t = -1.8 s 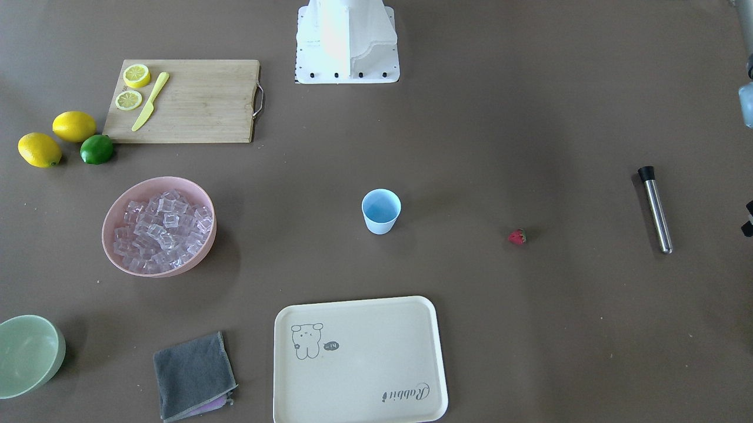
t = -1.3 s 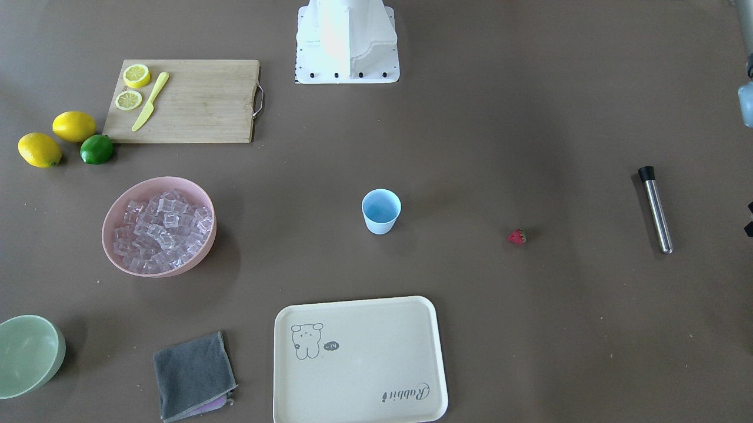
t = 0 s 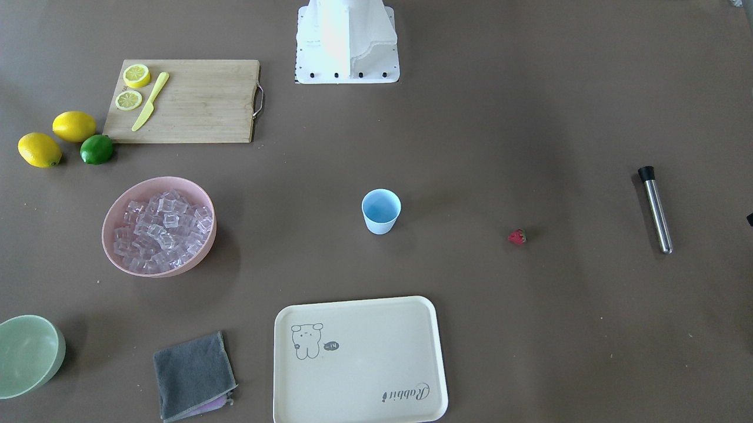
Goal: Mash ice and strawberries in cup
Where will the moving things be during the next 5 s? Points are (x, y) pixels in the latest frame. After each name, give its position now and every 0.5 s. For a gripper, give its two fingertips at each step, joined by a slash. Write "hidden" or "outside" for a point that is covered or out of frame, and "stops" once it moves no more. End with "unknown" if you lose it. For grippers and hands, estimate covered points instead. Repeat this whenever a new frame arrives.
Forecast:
robot's left gripper: outside/(751, 224) outside outside outside outside outside outside stops
robot's right gripper: outside outside outside outside (134, 219)/(79, 227) (178, 229)/(128, 236) (172, 232)/(139, 237) (176, 230)/(143, 235) (174, 231)/(143, 236) (172, 232)/(146, 236) (168, 233)/(152, 235)

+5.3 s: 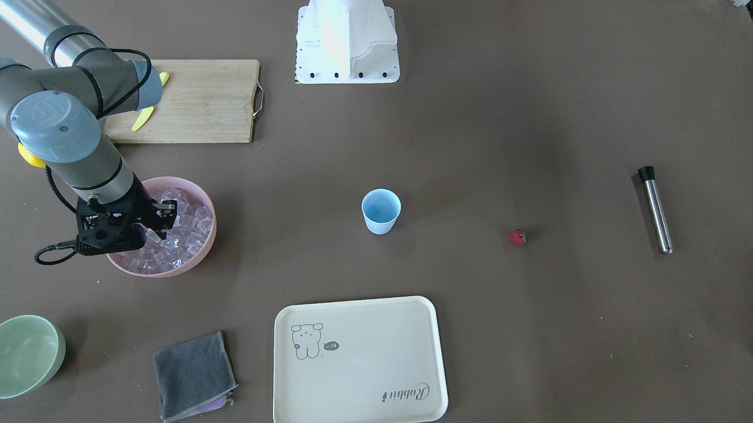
robot's right gripper: (164, 236)/(148, 238) (201, 232)/(184, 234) (289, 229)/(272, 229) (363, 229)/(347, 229) (392, 221)/(376, 221) (389, 212)/(373, 212) (396, 212)/(361, 211) (321, 219)/(273, 220) (210, 213)/(161, 216) (191, 210)/(142, 213) (193, 205)/(152, 208)

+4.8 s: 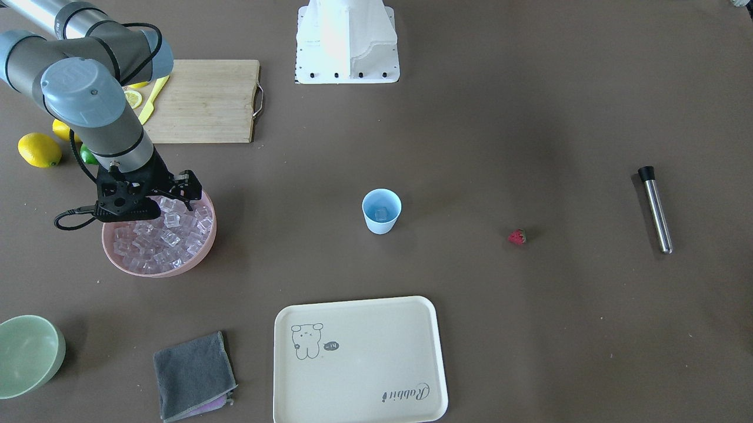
clear ice cube: (186, 210) (186, 209) (187, 208) (188, 206) (193, 204) (214, 203) (288, 207) (362, 210) (387, 211) stops
robot's right gripper: (191, 207)/(146, 210) (194, 204)/(158, 207) (199, 202)/(166, 205) (189, 203)/(166, 204) (188, 203)/(165, 204) (215, 204)/(190, 206) (303, 213)/(279, 213) (379, 207)/(356, 208) (395, 202)/(373, 202) (402, 199)/(365, 201) (378, 201)/(332, 202)

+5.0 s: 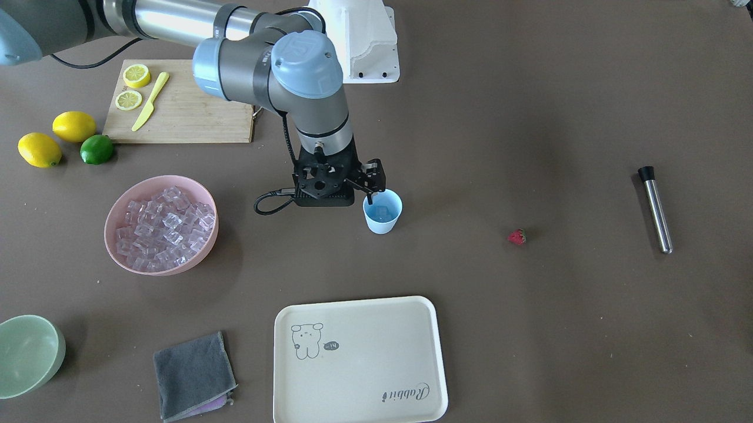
red strawberry: (516, 237) (516, 237) (516, 237) (516, 237) (516, 237) (516, 237) (517, 237) (519, 238) (521, 239) (489, 230) (446, 219)
robot's left gripper: outside outside (719, 242)/(673, 240) (603, 243)/(560, 243) (565, 240)/(524, 240) (537, 231)/(498, 229) (535, 238)/(498, 235) (534, 241)/(503, 238) (527, 242)/(513, 241) (497, 236)/(481, 235) (428, 205)/(412, 206)
robot's right gripper: (369, 202)/(322, 202) (217, 199)/(165, 205) (55, 195)/outside outside outside outside outside outside stops

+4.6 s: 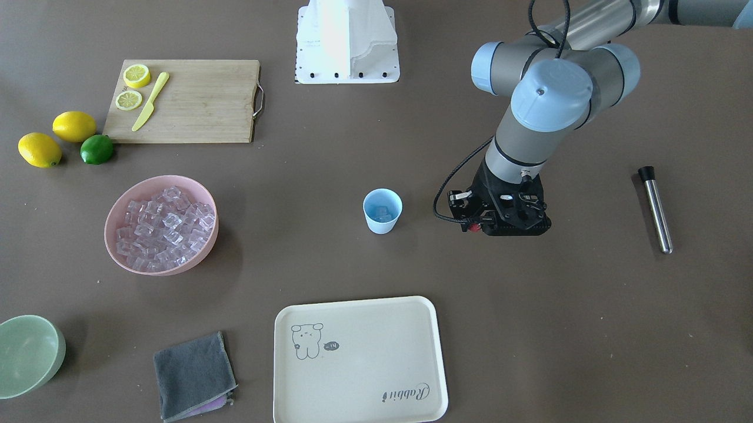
red strawberry: (475, 226) (436, 217) (397, 208) (382, 211) (375, 217) stops
robot's left gripper: (481, 228)/(464, 228) (416, 201)/(399, 202) (395, 205)/(379, 206) (413, 202)/(372, 204) (513, 212)/(468, 212) (659, 235)/(613, 232) (700, 245)/(657, 242) (700, 237)/(659, 234) (691, 228)/(652, 223) (678, 223)/(641, 217) (667, 222)/(646, 219)

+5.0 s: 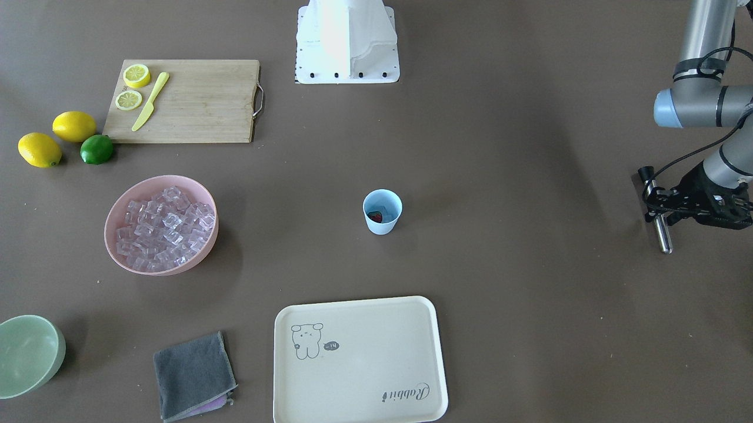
steel muddler with black tip: (655, 209) (646, 220) (621, 241) (519, 238) (410, 218) (406, 199) (406, 197) (399, 189) (393, 185) (400, 203) (398, 208)
robot's left gripper: (667, 222)/(646, 219) (659, 223)/(648, 221) (629, 256)/(616, 251) (545, 279)/(531, 271) (413, 231)/(401, 219) (409, 210)/(398, 197) (412, 212)/(398, 202) (422, 204)/(408, 195) (398, 190)/(383, 182) (408, 210)/(393, 204) (403, 208)/(388, 202)

